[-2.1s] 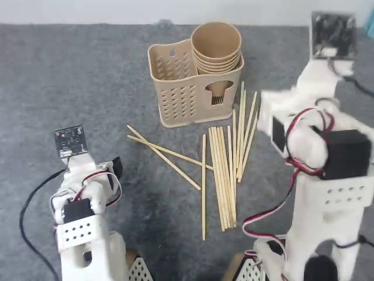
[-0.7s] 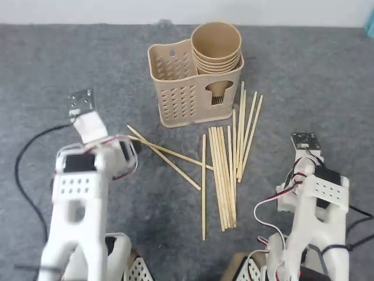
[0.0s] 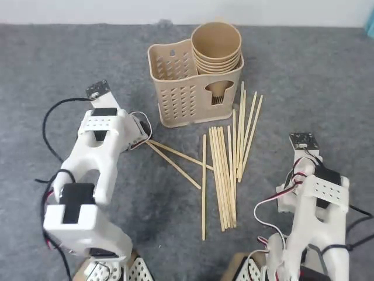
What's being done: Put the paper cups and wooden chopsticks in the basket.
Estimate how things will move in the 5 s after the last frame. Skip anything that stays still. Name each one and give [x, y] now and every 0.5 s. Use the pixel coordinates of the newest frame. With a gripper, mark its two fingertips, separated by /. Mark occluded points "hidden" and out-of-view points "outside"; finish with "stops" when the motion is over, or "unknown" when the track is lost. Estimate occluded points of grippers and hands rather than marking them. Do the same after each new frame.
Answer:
wooden chopstick: [164, 157] [156, 170] [142, 178] [123, 147] [76, 56] [143, 6] [165, 50] [175, 75] [182, 79] stops
wooden chopstick: [171, 153] [161, 167] [151, 178] [151, 178] [151, 178] [151, 178] [151, 178] [151, 178] [151, 178] [151, 178] [149, 179]
wooden chopstick: [204, 187] [202, 195] [199, 205] stops
left gripper: [130, 140]/[149, 129] [130, 139]/[138, 134] [120, 133]/[125, 131] [98, 110]/[103, 108] [20, 7]/[29, 7] [122, 0]/[129, 0] [135, 1]/[151, 1] [117, 43]/[151, 40] [105, 129]/[131, 122] [119, 143]/[140, 136] [128, 145]/[143, 141]

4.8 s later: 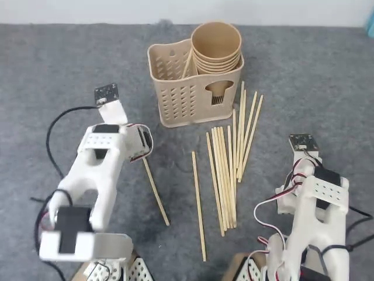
wooden chopstick: [151, 178] [143, 182] [115, 122] [99, 53] [114, 17] [147, 47] [168, 67] stops
left gripper: [126, 144]/[146, 139] [131, 146]/[136, 145] [95, 87]/[100, 85] [73, 31]/[79, 30] [83, 3]/[96, 3] [107, 11]/[134, 9] [112, 50]/[138, 47] [104, 117]/[114, 115] [115, 147]/[124, 145] [116, 153]/[129, 151] [114, 149]/[139, 144]
right gripper: [290, 191]/[299, 192] [290, 191]/[299, 192] [290, 191]/[299, 192] [290, 191]/[299, 192] [290, 191]/[299, 192] [290, 191]/[299, 192] [290, 191]/[299, 192] [293, 186]/[302, 187] [290, 162]/[300, 165] [274, 125]/[288, 129] [258, 110]/[273, 114]

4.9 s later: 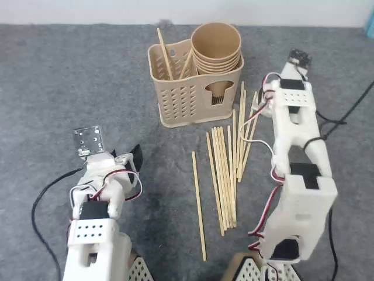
wooden chopstick: [251, 139] [251, 139] [244, 125] [225, 90] [206, 56] [193, 40] [190, 53] [188, 65] [189, 68] stops
left gripper: [114, 149]/[139, 144] [114, 149]/[139, 143] [114, 149]/[139, 143] [117, 149]/[139, 144] [120, 150]/[139, 146] [122, 151]/[139, 146] [122, 151]/[139, 146] [122, 151]/[139, 146] [124, 150]/[142, 146] [143, 155]/[161, 152] [171, 162]/[190, 161]
right gripper: [258, 109]/[275, 114] [258, 113]/[267, 116] [249, 100]/[254, 101] [227, 63]/[233, 63] [206, 25]/[212, 26] [193, 3]/[202, 2] [193, 3]/[208, 1] [214, 23]/[234, 21] [291, 104]/[309, 108] [303, 154]/[319, 160] [293, 183]/[307, 189]

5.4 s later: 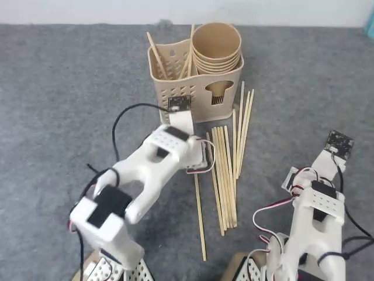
wooden chopstick: [199, 205] [182, 184] [154, 148] [134, 41] [144, 23] [161, 57] [164, 68] stops
left gripper: [185, 158]/[202, 157] [175, 135]/[186, 134] [150, 98]/[156, 97] [98, 22]/[106, 21] [113, 0]/[121, 0] [141, 11]/[153, 11] [124, 63]/[166, 67] [115, 142]/[153, 137] [115, 162]/[151, 155] stops
right gripper: [292, 186]/[306, 192] [292, 186]/[306, 192] [292, 186]/[306, 192] [292, 186]/[306, 192] [292, 186]/[306, 192] [292, 186]/[306, 192] [292, 186]/[306, 192] [292, 186]/[306, 192] [285, 165]/[300, 170] [263, 133]/[278, 135] [250, 116]/[264, 118]

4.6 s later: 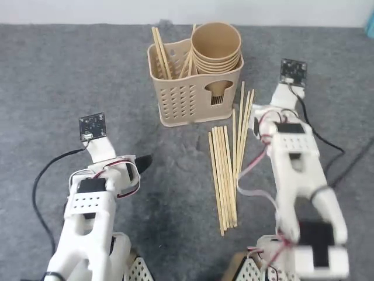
wooden chopstick: [190, 68] [190, 68] [190, 68] [190, 68] [190, 68] [190, 68] [190, 68] [190, 68] [188, 69] [180, 75] [175, 84]
wooden chopstick: [245, 133] [245, 133] [256, 140] [266, 146] [268, 150] [243, 104] [206, 51] [179, 26] [185, 53] [186, 66] [182, 67]
right gripper: [258, 126]/[273, 128] [248, 114]/[262, 115] [258, 119]/[268, 121] [267, 125]/[273, 126] [270, 124]/[275, 126] [244, 78]/[251, 79] [204, 28]/[212, 28] [175, 0]/[184, 0] [183, 3]/[199, 2] [199, 29]/[217, 25] [230, 108]/[247, 106]

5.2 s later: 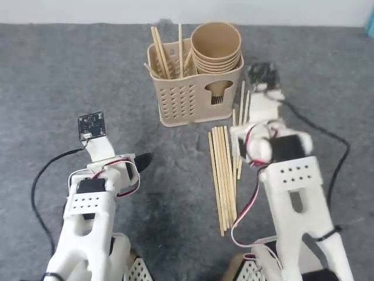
wooden chopstick: [172, 88] [172, 88] [172, 88] [172, 88] [172, 88] [172, 88] [172, 88] [172, 88] [172, 88] [172, 86] [170, 79]
wooden chopstick: [243, 135] [243, 135] [243, 135] [243, 135] [245, 133] [251, 133] [262, 134] [272, 136] [280, 135] [285, 132] [285, 129]
stack of brown paper cups: [216, 56] [216, 56] [216, 56] [216, 56] [216, 56] [216, 56] [216, 56] [216, 56] [216, 56] [216, 54] [214, 47]
left gripper: [116, 162]/[152, 154] [116, 162]/[152, 154] [116, 162]/[152, 154] [116, 162]/[152, 154] [116, 162]/[152, 154] [120, 161]/[156, 153] [129, 158]/[167, 152] [139, 155]/[177, 150] [159, 151]/[188, 148] [183, 148]/[198, 146] [201, 146]/[211, 145]
right gripper: [242, 139]/[258, 138] [239, 153]/[254, 153] [240, 148]/[253, 148] [241, 143]/[252, 143] [242, 143]/[249, 144] [246, 144]/[252, 144] [256, 144]/[261, 145] [266, 144]/[270, 146] [272, 143]/[276, 146] [275, 141]/[279, 144] [274, 139]/[278, 142]

